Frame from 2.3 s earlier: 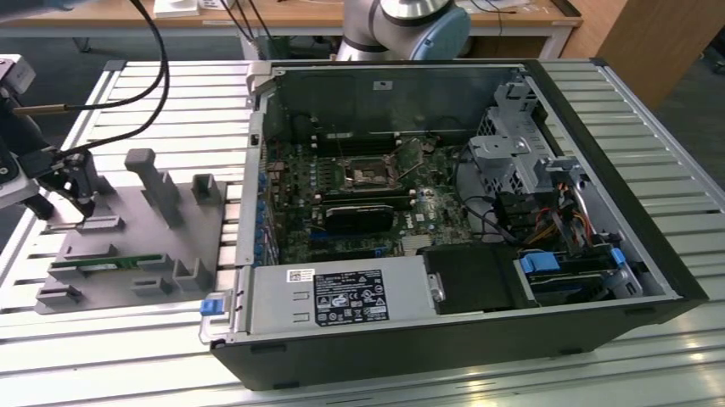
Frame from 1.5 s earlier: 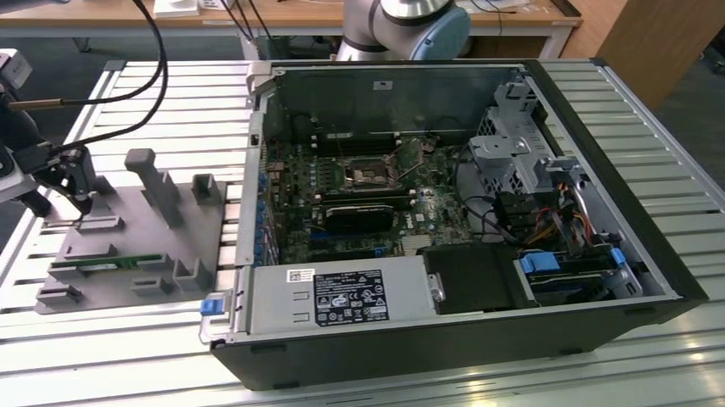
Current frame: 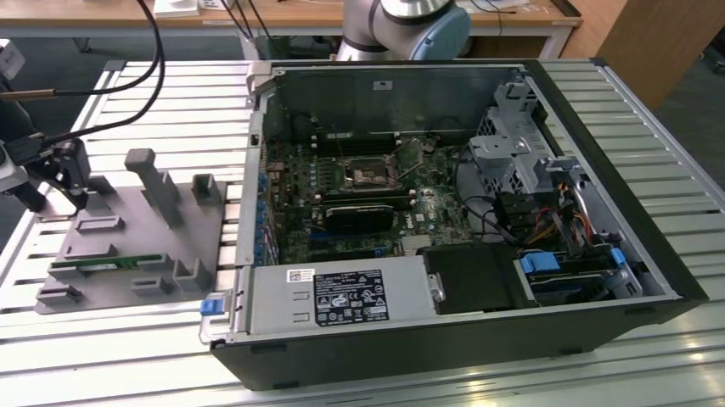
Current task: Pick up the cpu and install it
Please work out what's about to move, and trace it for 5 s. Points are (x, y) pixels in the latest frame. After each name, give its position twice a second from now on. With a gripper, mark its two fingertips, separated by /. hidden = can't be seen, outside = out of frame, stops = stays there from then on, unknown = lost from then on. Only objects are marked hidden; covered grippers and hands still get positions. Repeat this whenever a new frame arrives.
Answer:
square silver CPU: (56, 203) (54, 201) (52, 199) (50, 197) (48, 195) (47, 194) (45, 192) (43, 190) (41, 188) stops
gripper: (84, 210)/(47, 212) (83, 208)/(45, 210) (81, 206)/(43, 209) (79, 204)/(41, 207) (77, 202)/(39, 205) (76, 201)/(37, 203) (74, 199)/(35, 201) (72, 197)/(33, 199) (70, 195)/(31, 197) (69, 193)/(29, 195) (67, 191)/(27, 193)

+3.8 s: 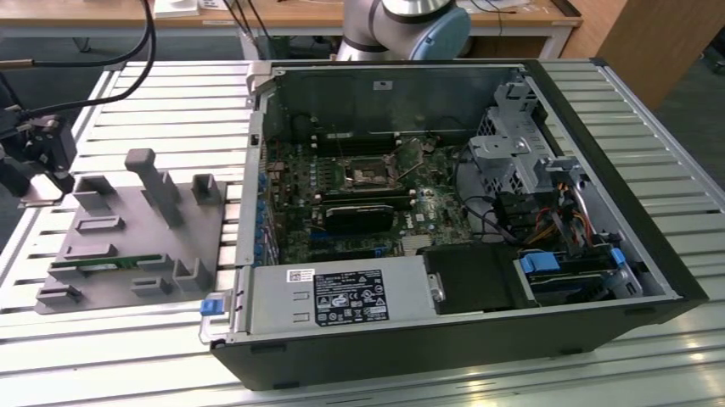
square silver CPU: (42, 189) (40, 187) (38, 184) (37, 183) (34, 180) (32, 178) (30, 175) (28, 173) (25, 171) (23, 168) (20, 166)
gripper: (71, 196)/(32, 198) (69, 194)/(30, 196) (68, 192)/(28, 194) (66, 189)/(26, 192) (64, 187)/(23, 190) (62, 185)/(21, 188) (60, 183)/(19, 185) (58, 181)/(17, 183) (56, 179)/(14, 181) (54, 177)/(12, 179) (52, 174)/(10, 177)

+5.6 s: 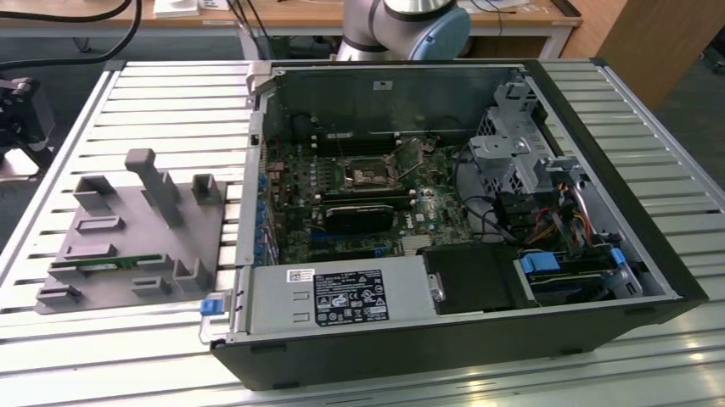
square silver CPU: (17, 163) (15, 161) (13, 159) (11, 156) (8, 154) (6, 150) (4, 148) (2, 146) (1, 143) stops
gripper: (50, 172)/(7, 174) (47, 169)/(4, 171) (45, 167)/(2, 169) (43, 165)/outside (41, 162)/outside (39, 160)/outside (36, 157)/outside (34, 155)/outside (32, 152)/outside (29, 149)/outside (27, 147)/outside

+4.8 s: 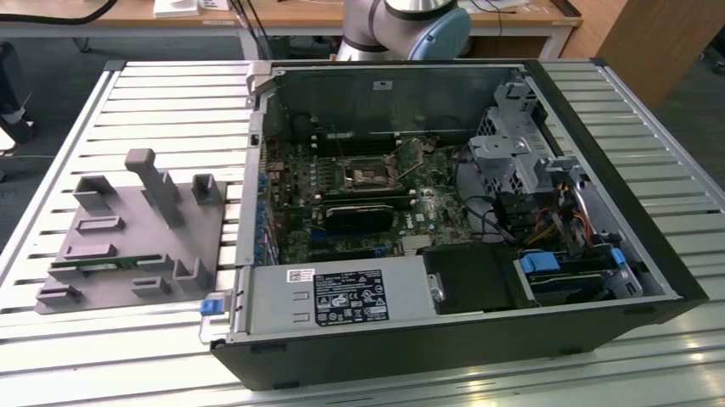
gripper: (28, 148)/outside (25, 145)/outside (23, 142)/outside (20, 140)/outside (18, 137)/outside (15, 134)/outside (13, 131)/outside stops

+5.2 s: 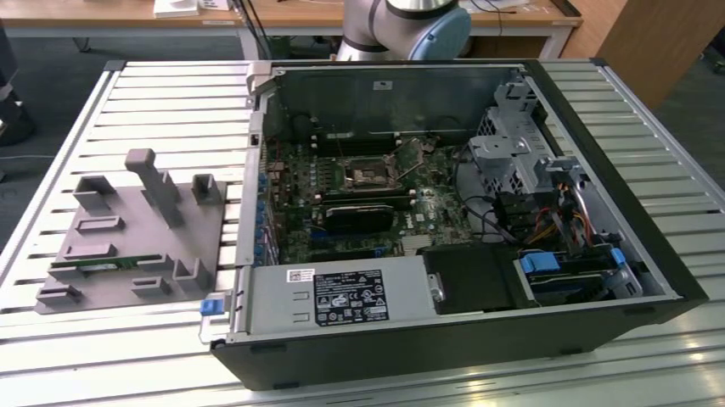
gripper: (15, 128)/outside (17, 128)/outside (19, 128)/outside (20, 128)/outside (21, 128)/outside (22, 128)/outside (24, 128)/outside (25, 128)/outside (27, 128)/outside stops

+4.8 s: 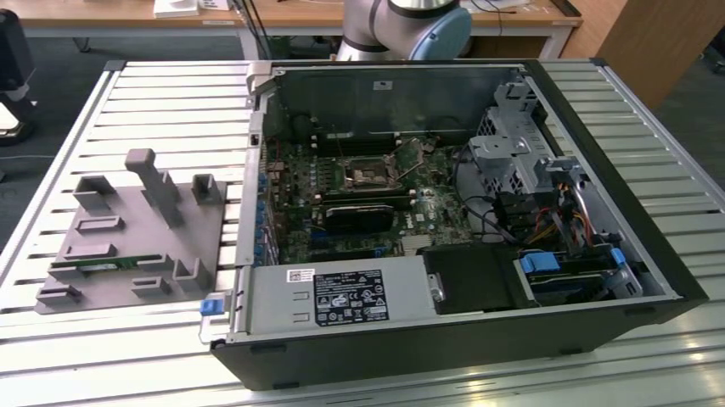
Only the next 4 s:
square silver CPU: (0, 119) (1, 118) (3, 118) (6, 117) (7, 116) (9, 116) (12, 115) stops
gripper: (30, 127)/outside (34, 127)/outside (39, 127)/outside (42, 127)/outside (43, 125)/outside (44, 124)/outside (46, 124)/outside stops

